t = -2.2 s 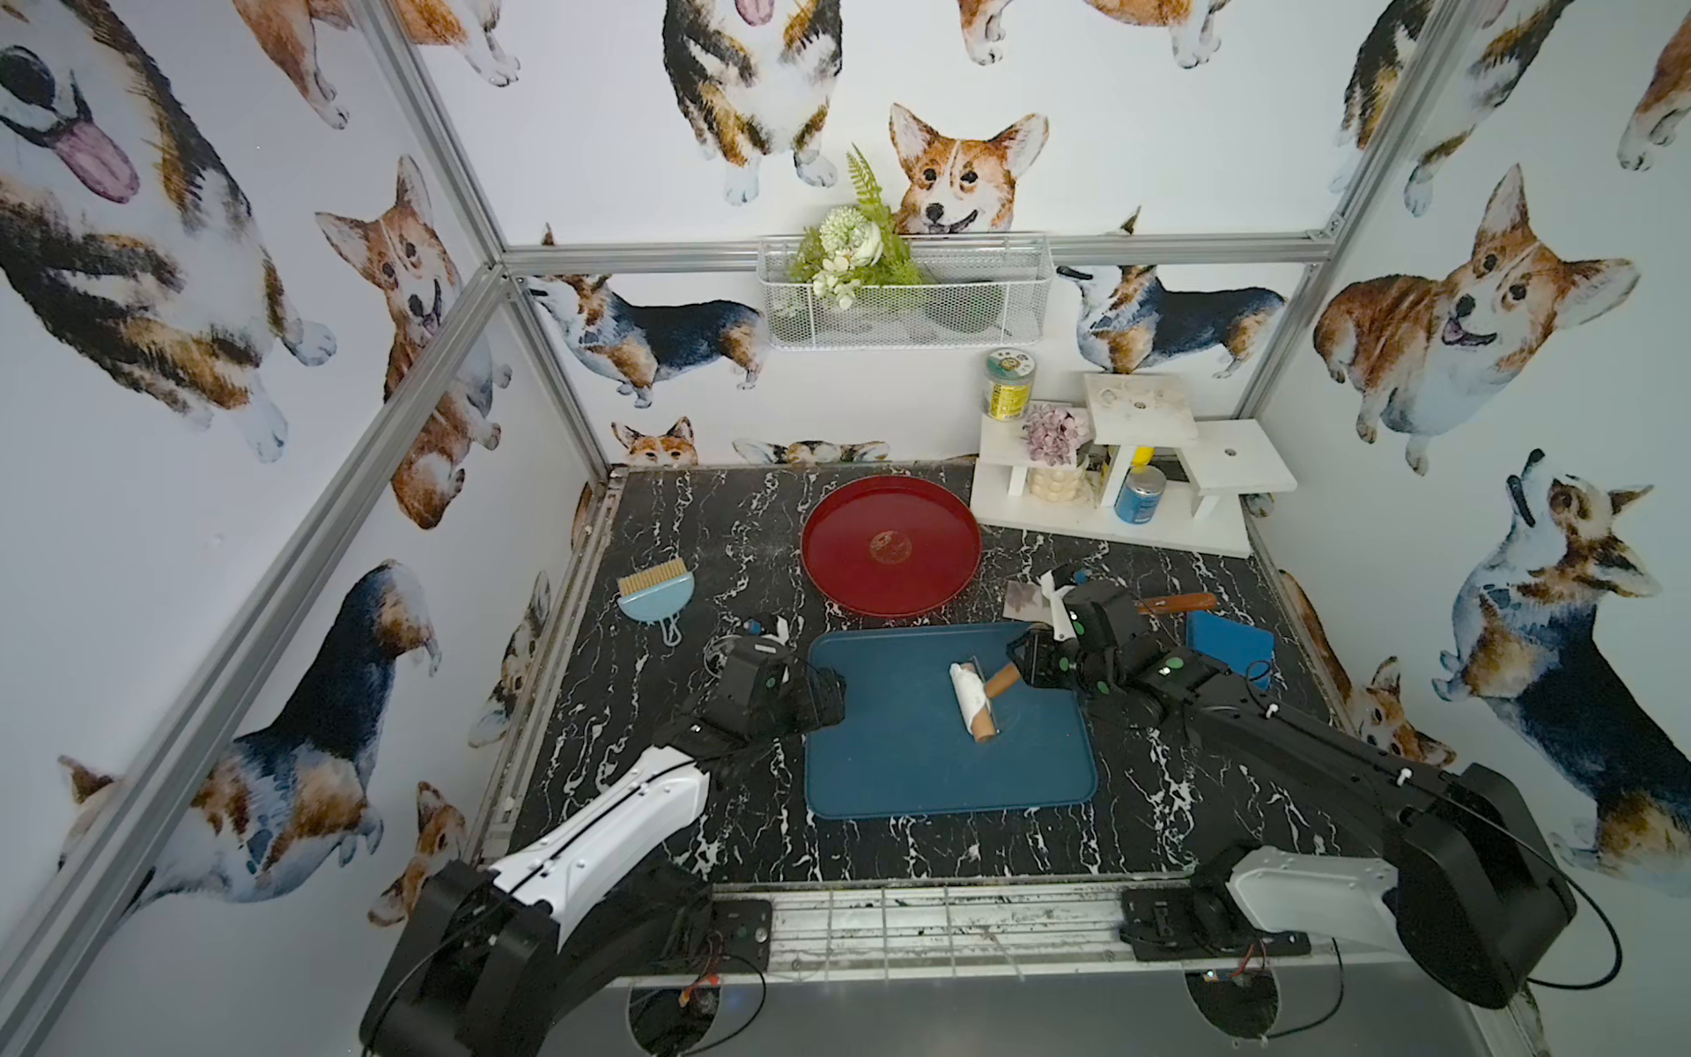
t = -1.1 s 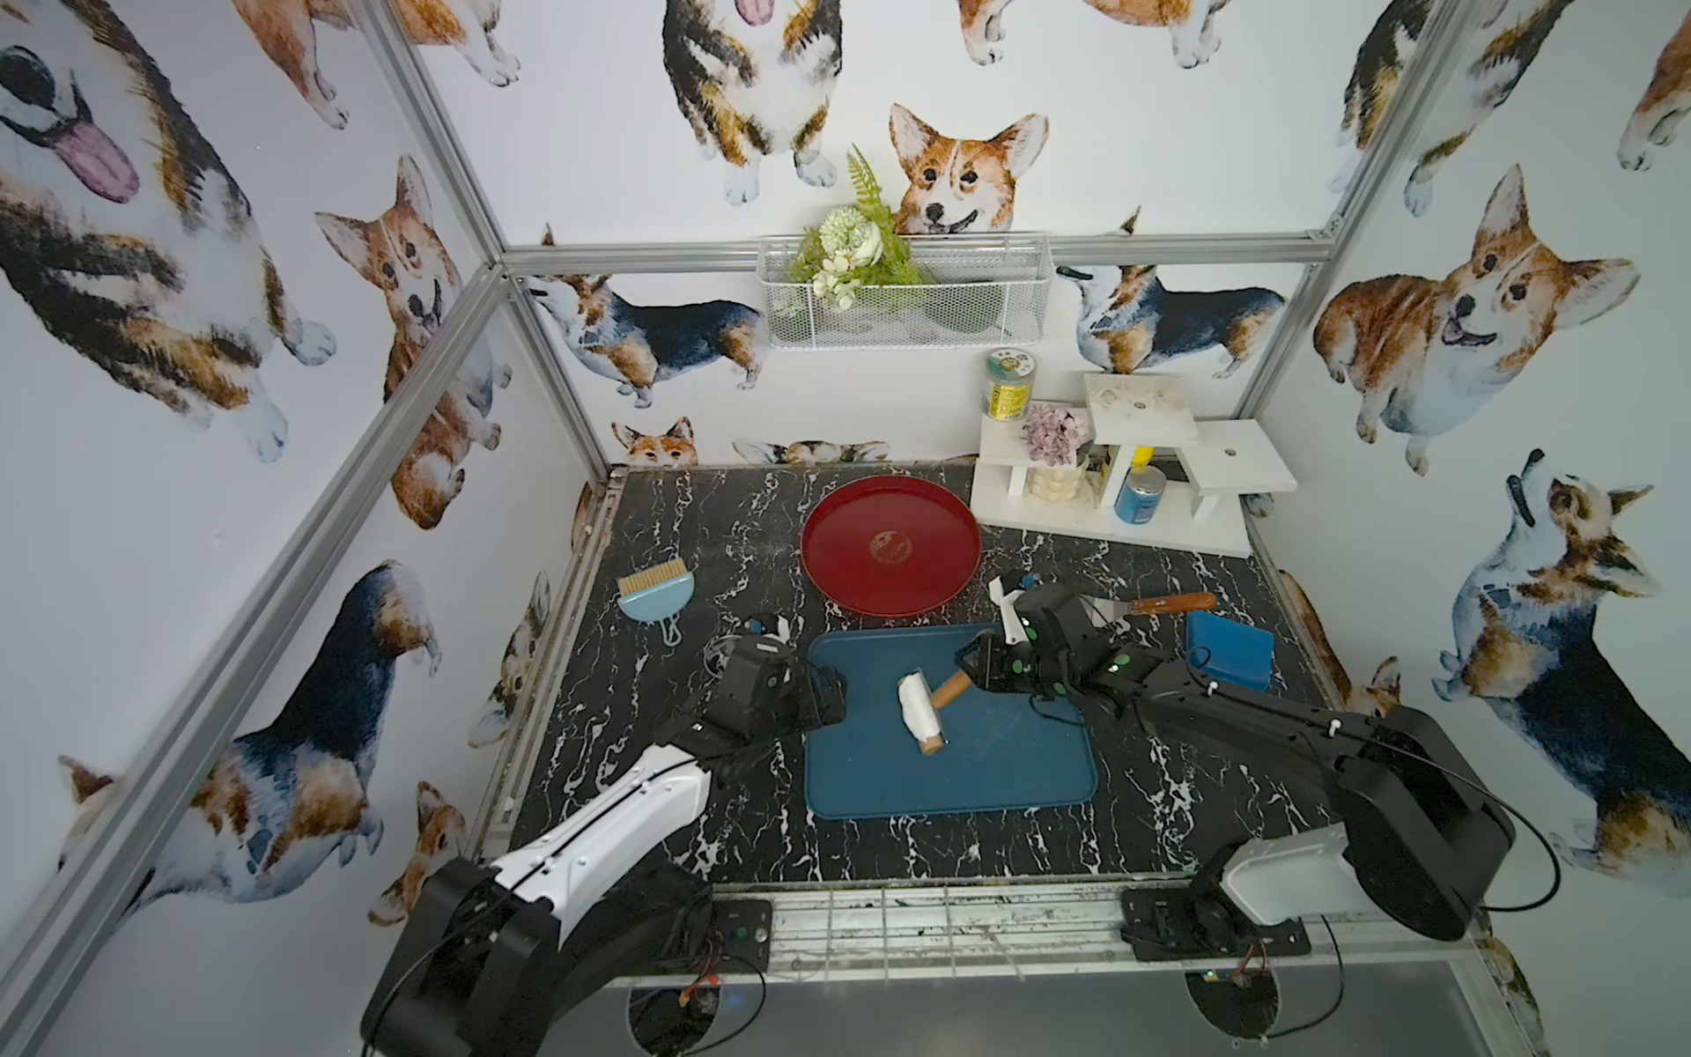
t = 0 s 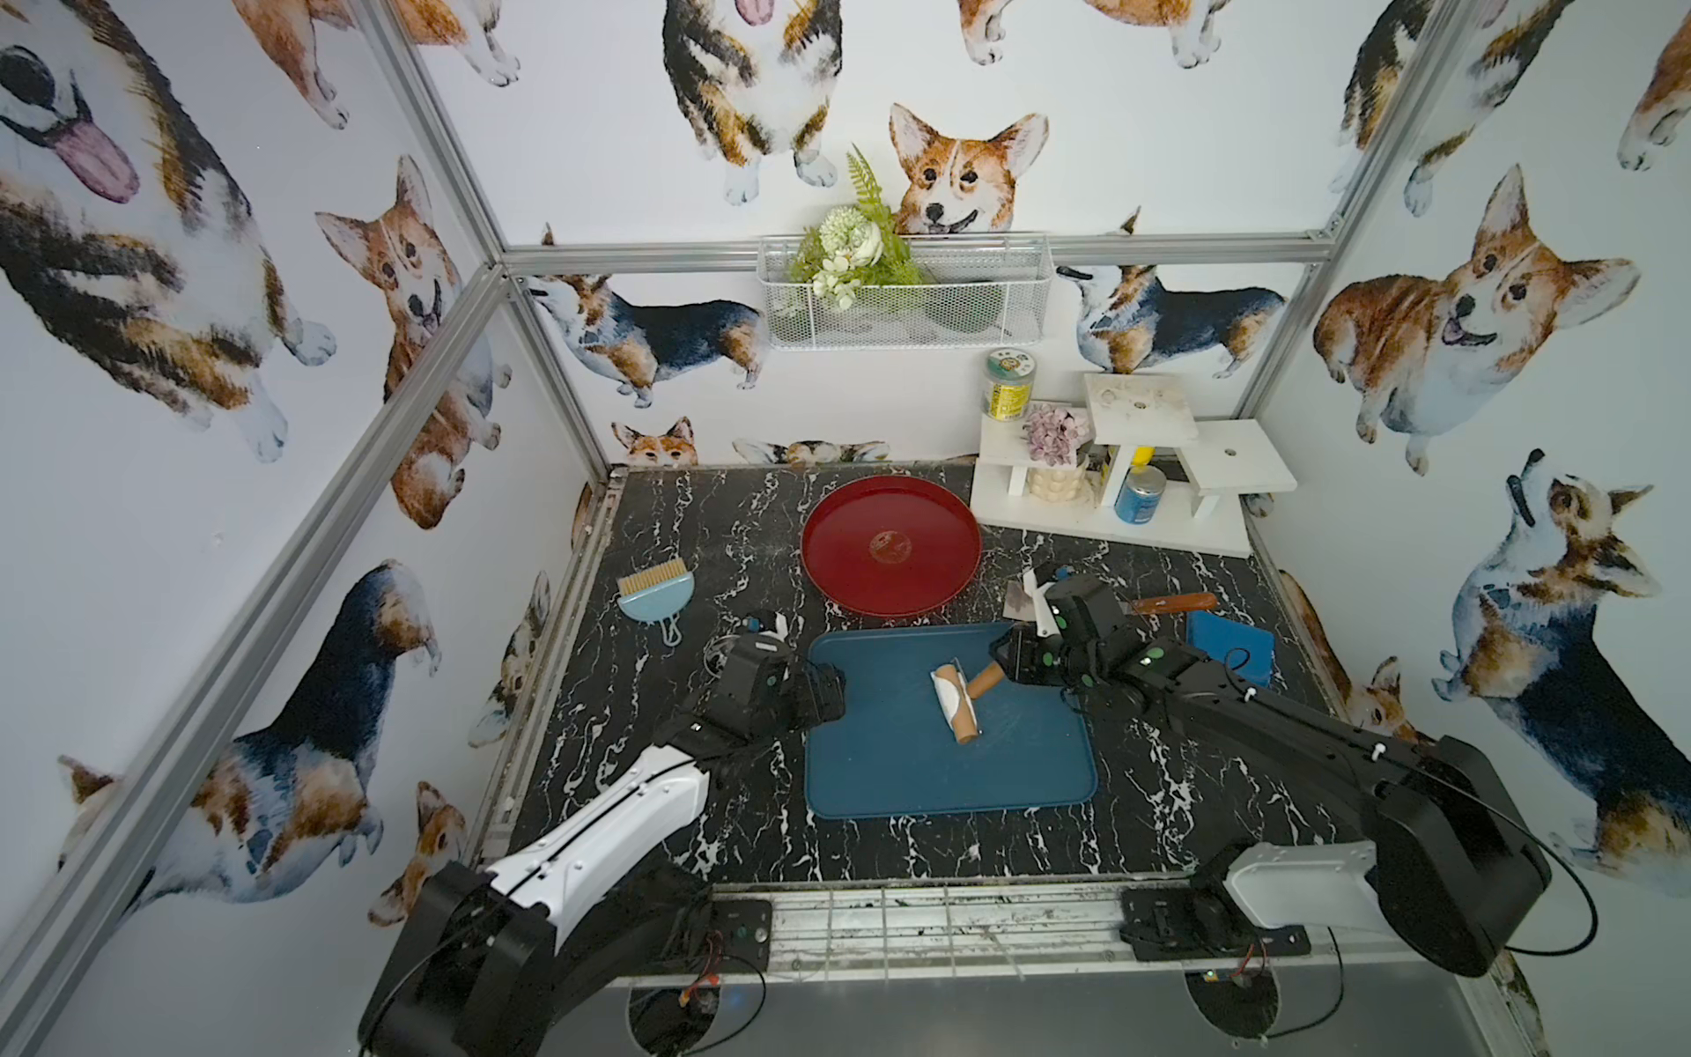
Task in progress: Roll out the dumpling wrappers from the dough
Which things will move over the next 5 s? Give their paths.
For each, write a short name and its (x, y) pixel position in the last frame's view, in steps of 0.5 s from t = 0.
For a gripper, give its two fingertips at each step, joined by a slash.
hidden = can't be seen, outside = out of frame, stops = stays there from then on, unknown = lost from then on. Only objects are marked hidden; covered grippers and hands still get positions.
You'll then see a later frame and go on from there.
left gripper: (840, 676)/(840, 708) (843, 671)/(843, 703) (843, 671)/(843, 703) (841, 671)/(841, 703) (838, 671)/(838, 703) (795, 657)/(806, 686) (742, 640)/(766, 665) (714, 645)/(737, 661) stops

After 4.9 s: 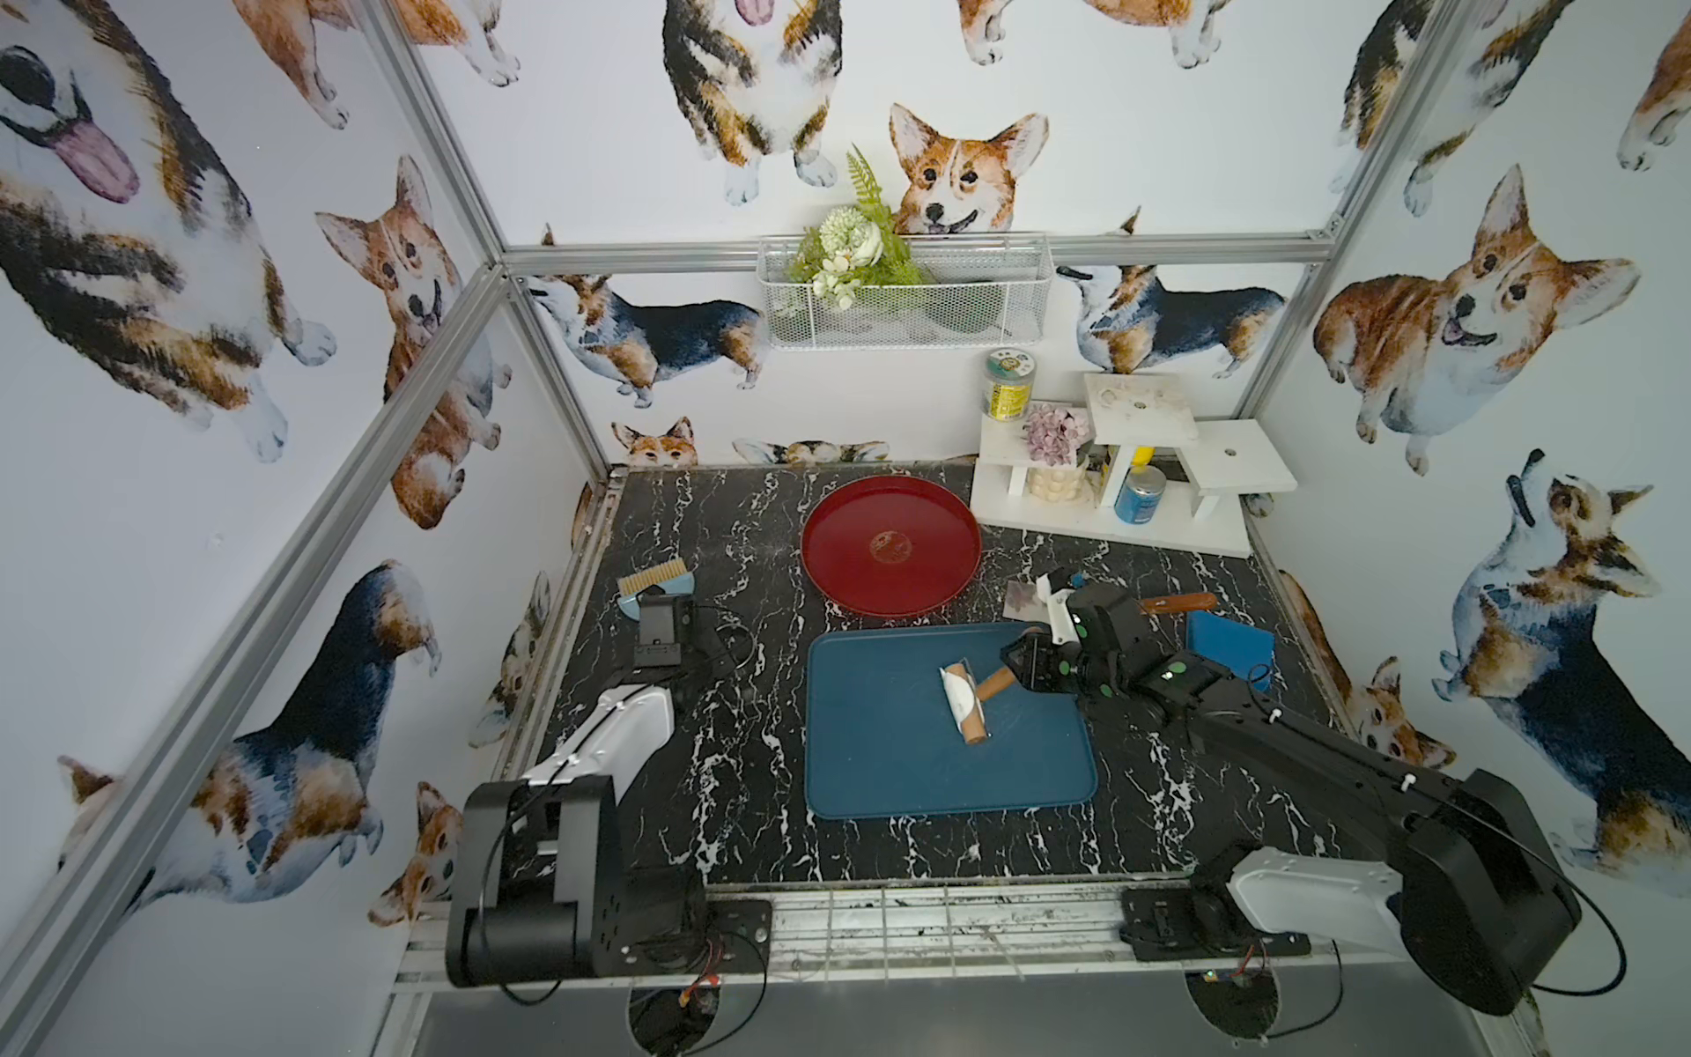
metal ring cutter: (732, 645) (801, 641) (854, 675) (902, 682) (922, 686) stops
left gripper: (708, 645)/(719, 653) (776, 642)/(783, 651) (833, 672)/(836, 683) (881, 679)/(884, 690) (903, 681)/(906, 692) (906, 682)/(909, 692) (905, 683)/(908, 694) (904, 684)/(906, 695) stops

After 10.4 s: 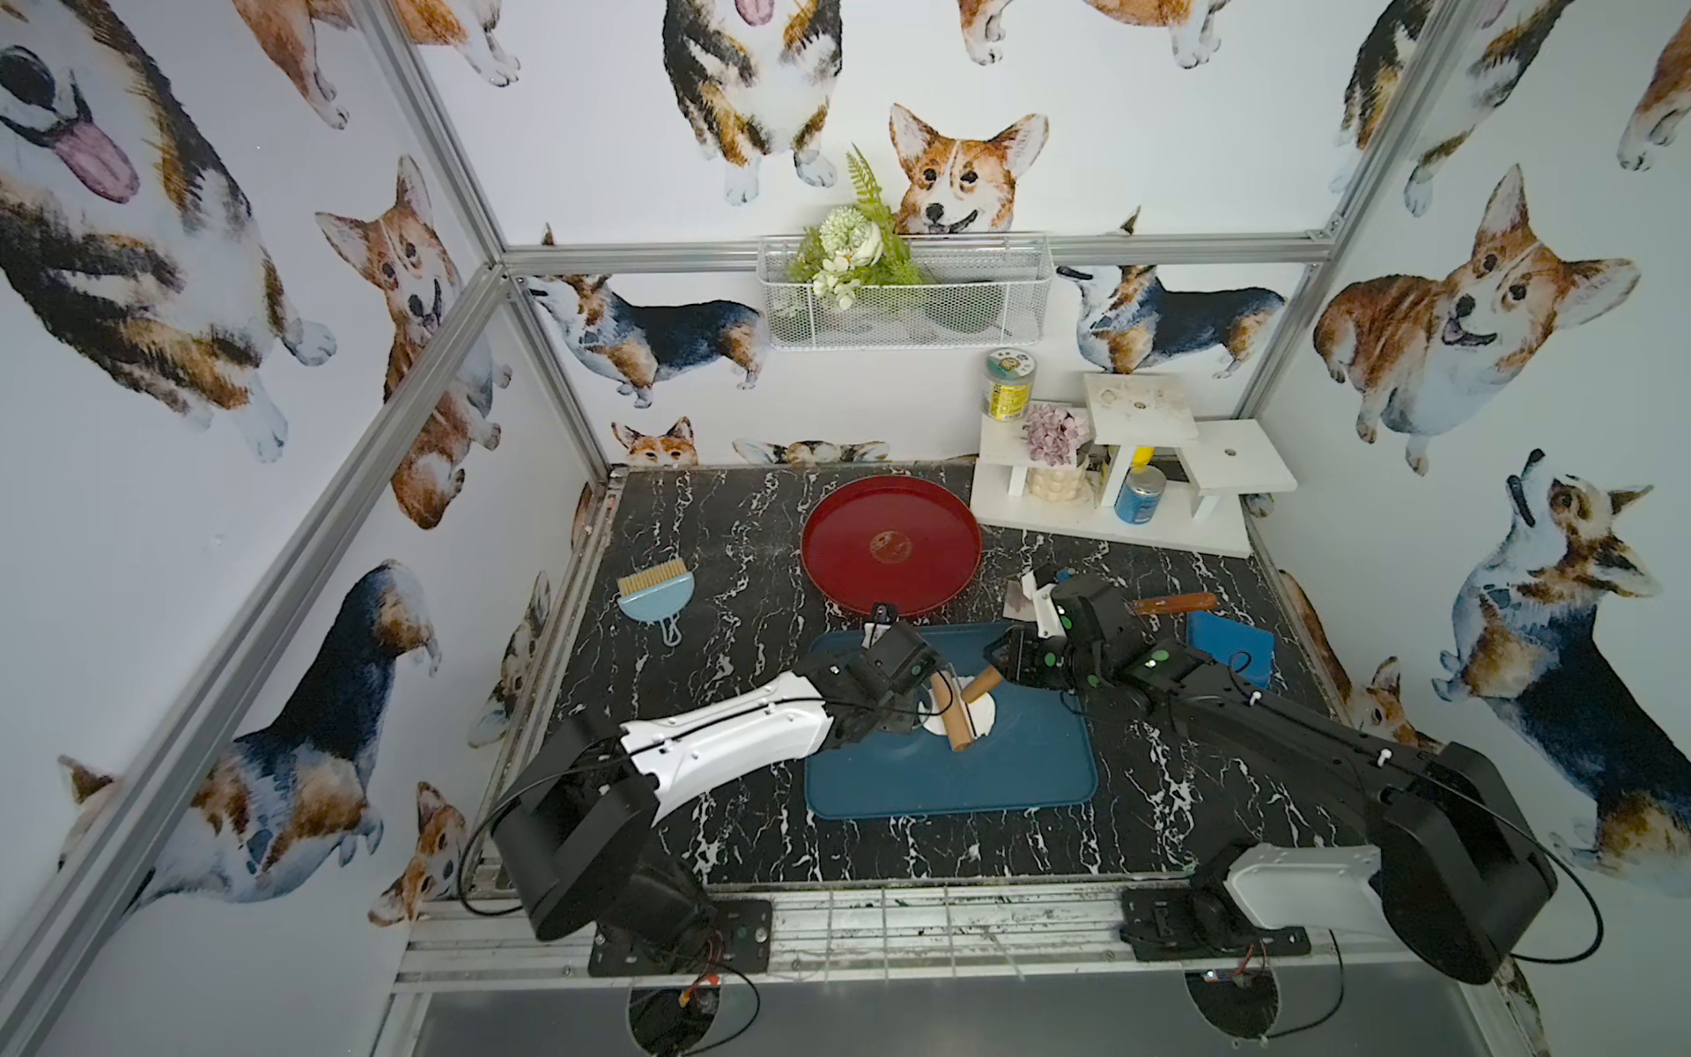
metal ring cutter: (927, 690) (895, 684) (848, 673) (806, 663) (802, 662) (800, 660) (794, 655) (772, 658) stops
left gripper: (906, 684)/(909, 695) (874, 680)/(877, 690) (826, 669)/(831, 680) (785, 661)/(790, 671) (781, 659)/(787, 669) (779, 658)/(784, 668) (772, 653)/(778, 663) (748, 655)/(753, 666) stops

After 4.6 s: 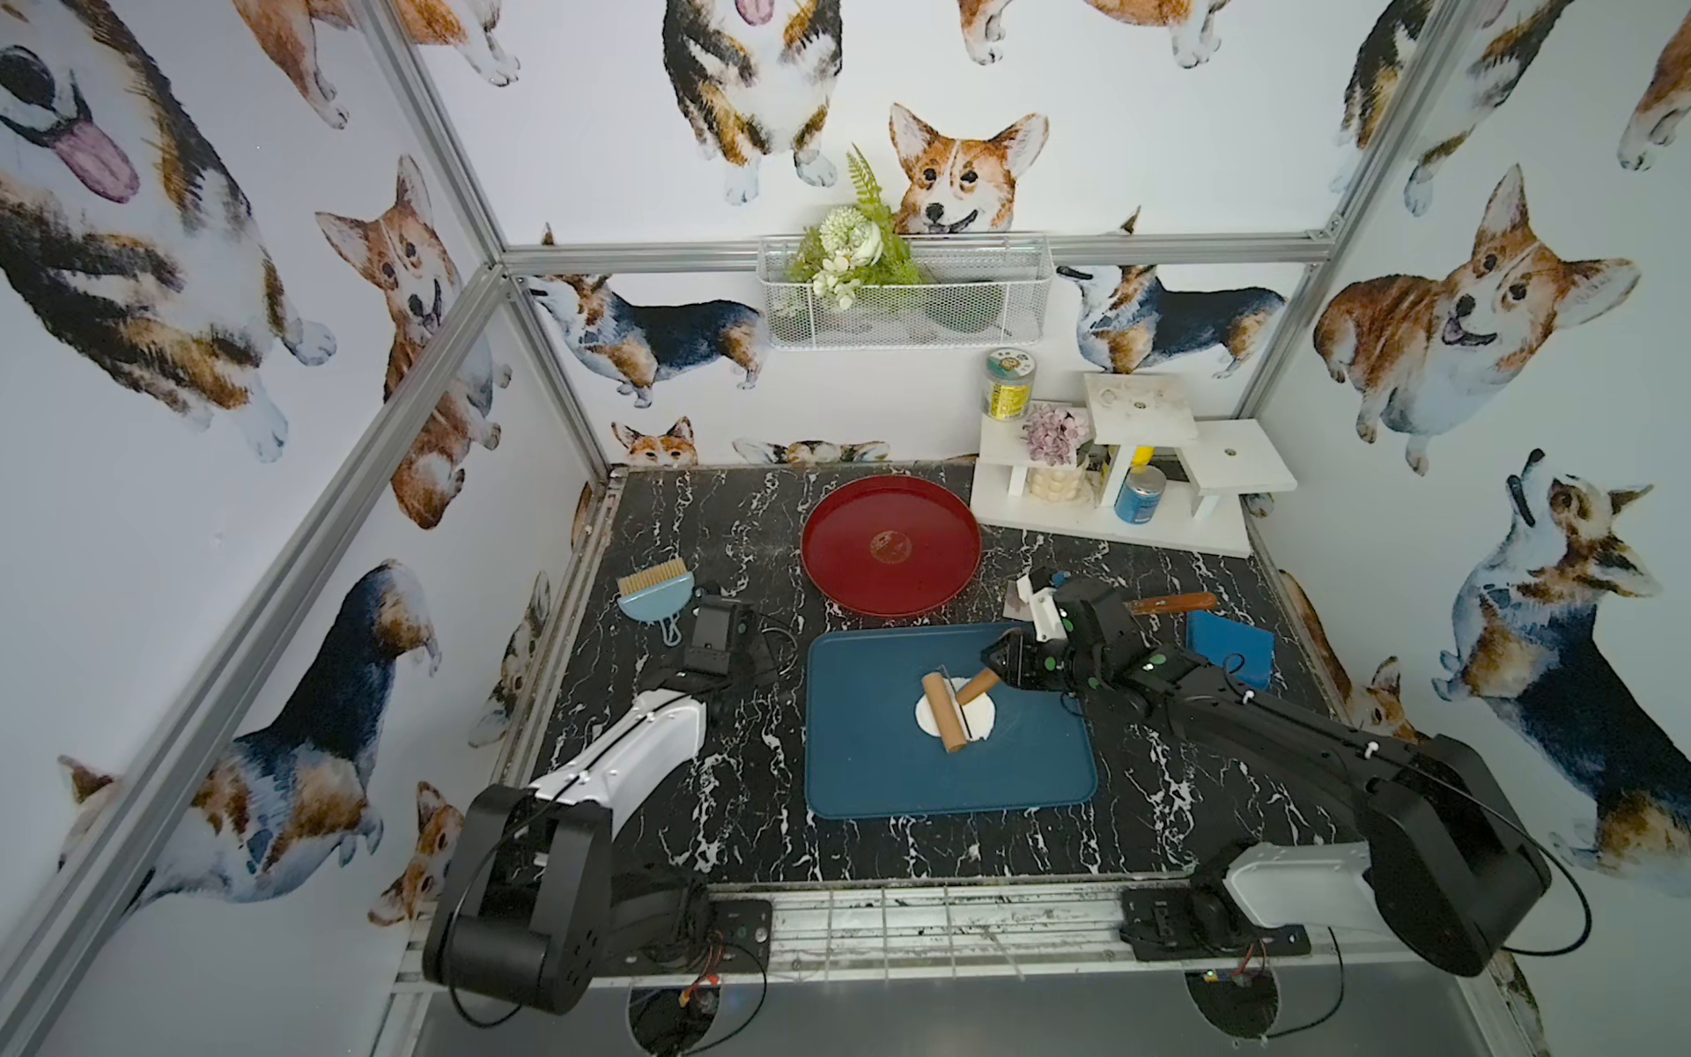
wooden dough roller: (978, 687) (980, 684) (983, 682) (991, 679) (1007, 674) (1020, 672) (987, 682) (992, 676) (1079, 636) (1135, 658) (1169, 670)
right gripper: (983, 661)/(996, 679) (986, 657)/(999, 675) (988, 653)/(1001, 671) (996, 653)/(1009, 671) (1015, 647)/(1028, 666) (1028, 647)/(1041, 666) (992, 654)/(1006, 672) (994, 649)/(1007, 667) (1079, 620)/(1090, 638) (1127, 638)/(1144, 644) (1157, 651)/(1175, 650)

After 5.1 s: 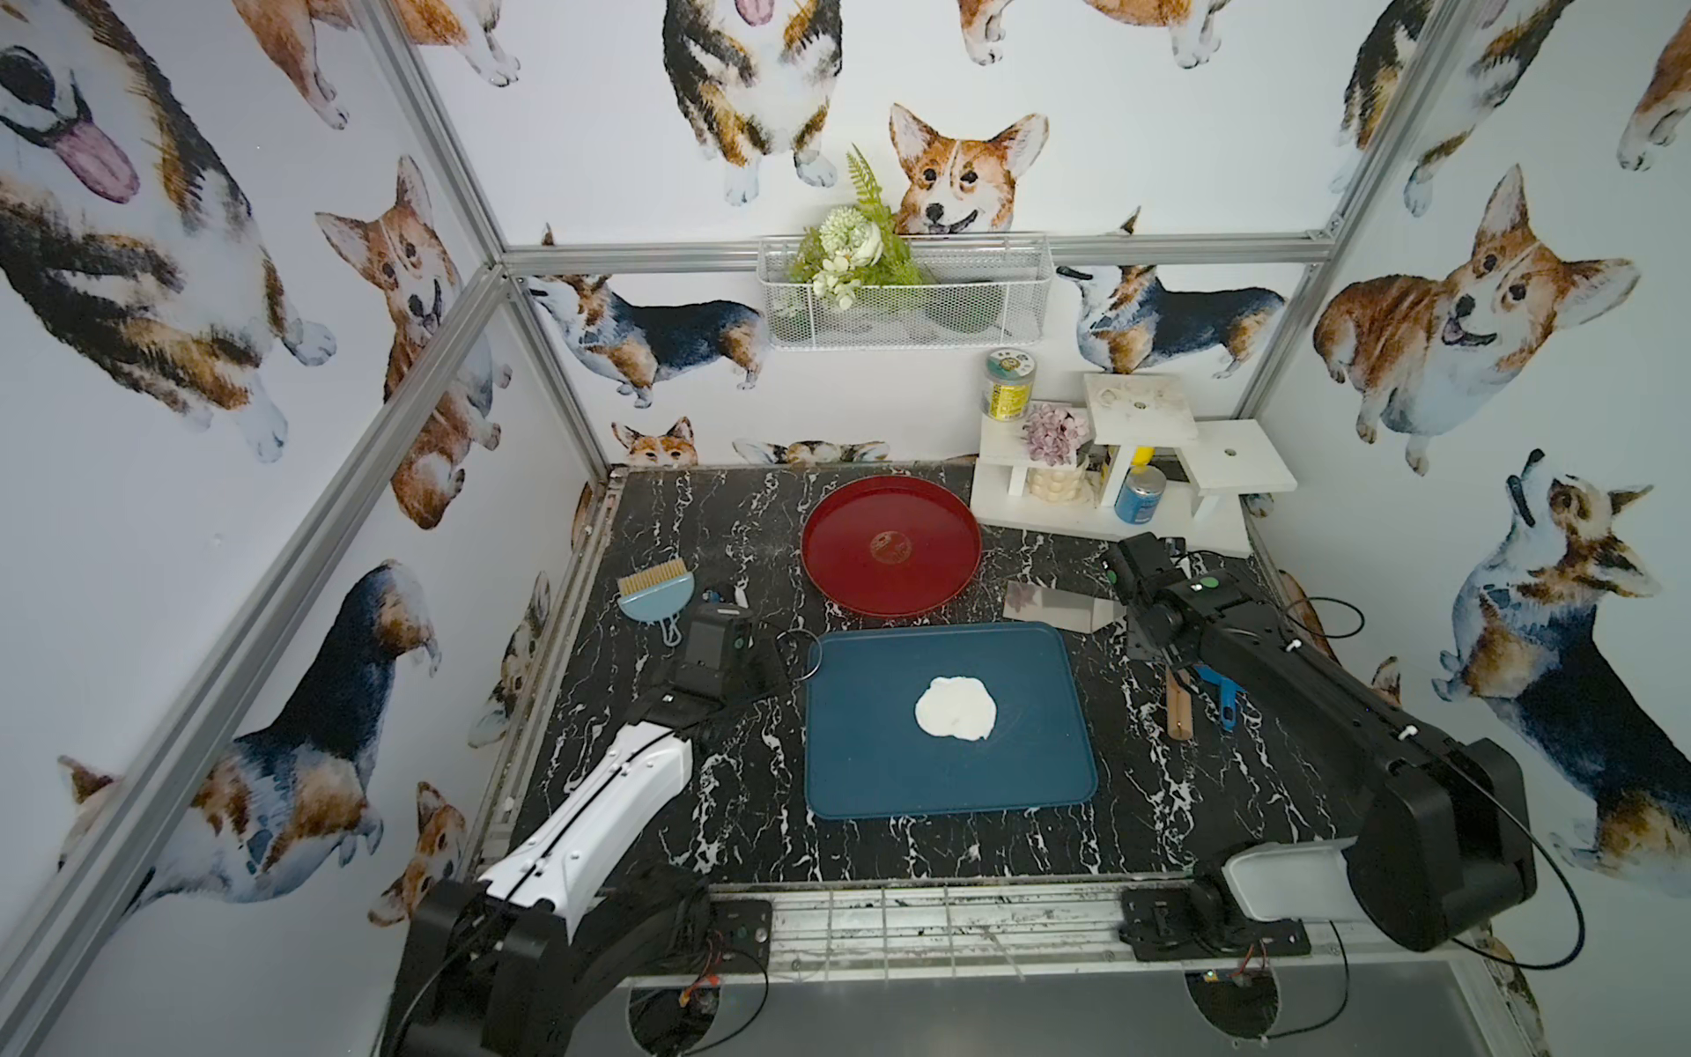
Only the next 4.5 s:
metal ring cutter: (795, 653) (795, 653) (807, 654) (854, 657) (928, 665) (957, 674) (960, 679) (962, 680) stops
left gripper: (771, 653)/(777, 663) (771, 653)/(777, 663) (783, 654)/(789, 665) (832, 656)/(836, 667) (907, 662)/(910, 673) (936, 670)/(939, 681) (939, 674)/(942, 684) stops
right gripper: (1163, 653)/(1181, 650) (1171, 663)/(1192, 658) (1131, 655)/(1168, 658) (1081, 634)/(1112, 659) (1032, 633)/(1051, 665) (996, 655)/(1014, 683) (980, 662)/(995, 684) (980, 664)/(992, 684) (980, 670)/(991, 687) (982, 678)/(992, 694)

